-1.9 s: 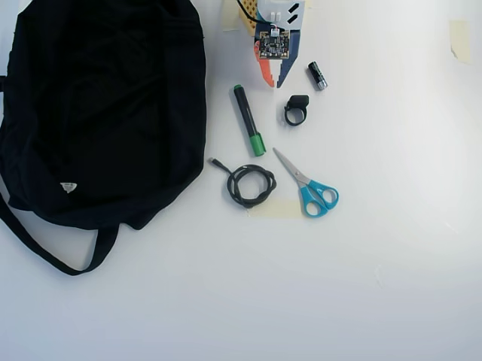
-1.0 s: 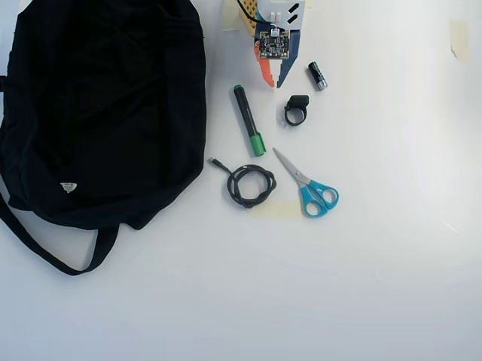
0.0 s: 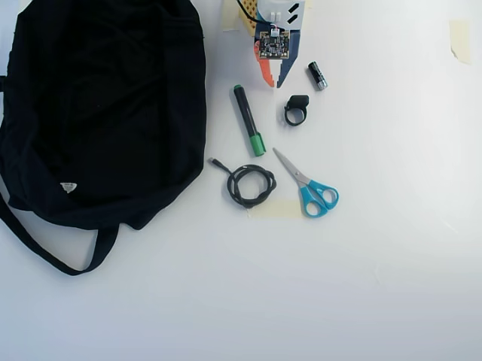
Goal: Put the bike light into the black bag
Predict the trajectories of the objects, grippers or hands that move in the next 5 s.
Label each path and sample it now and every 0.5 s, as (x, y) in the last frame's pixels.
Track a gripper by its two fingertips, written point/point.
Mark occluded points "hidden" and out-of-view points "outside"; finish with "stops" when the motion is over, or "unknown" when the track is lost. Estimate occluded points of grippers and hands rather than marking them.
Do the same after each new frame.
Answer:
gripper: (275, 83)/(275, 83) (275, 83)/(275, 83) (282, 102)/(282, 102) (315, 144)/(315, 144) (307, 182)/(307, 182) (314, 182)/(314, 182) (309, 153)/(309, 153) (317, 115)/(317, 115) (318, 110)/(318, 110) (310, 104)/(310, 104) (308, 110)/(308, 110)

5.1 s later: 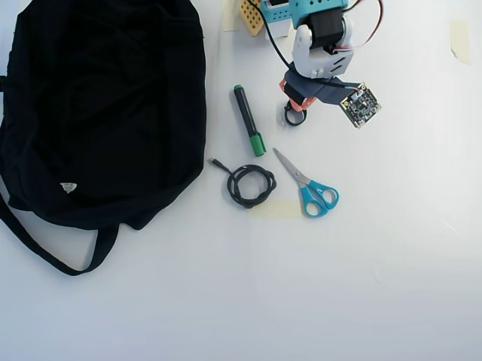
gripper: (307, 113)/(307, 113) (304, 120)/(299, 131) (301, 119)/(294, 136) (300, 116)/(293, 134) (298, 113)/(291, 131) (297, 110)/(290, 128) (294, 111)/(287, 128) (294, 110)/(294, 112) (296, 114)/(296, 114) (303, 120)/(303, 120) (290, 130)/(290, 130)

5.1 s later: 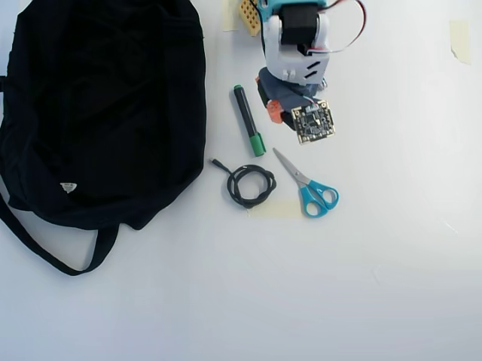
black bike light with ring strap: (291, 117) (250, 101) (209, 86) (162, 76) (118, 77) (113, 80) stops
gripper: (285, 126)/(284, 126) (266, 96)/(266, 97) (224, 98)/(224, 98) (124, 73)/(123, 73) (104, 69)/(102, 68) (119, 82)/(89, 70) (264, 98)/(263, 98) (286, 77)/(286, 77) (280, 81)/(280, 81) stops

